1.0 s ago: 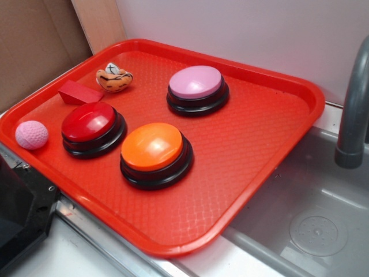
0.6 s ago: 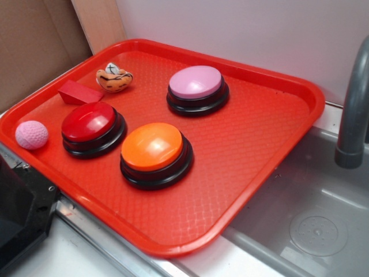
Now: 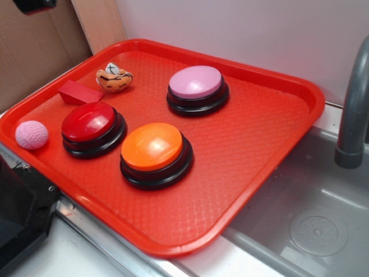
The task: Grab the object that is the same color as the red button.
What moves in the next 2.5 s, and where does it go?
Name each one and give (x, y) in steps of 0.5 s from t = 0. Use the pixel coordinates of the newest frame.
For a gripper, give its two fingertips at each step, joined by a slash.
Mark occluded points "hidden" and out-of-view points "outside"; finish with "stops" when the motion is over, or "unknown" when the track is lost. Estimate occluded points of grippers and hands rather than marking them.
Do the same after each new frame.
black robot gripper: (33, 12)/(0, 30) (58, 34)/(12, 54) (66, 56)/(32, 83) (78, 75)/(51, 106) (83, 81)/(57, 110) (85, 84)/(60, 111)

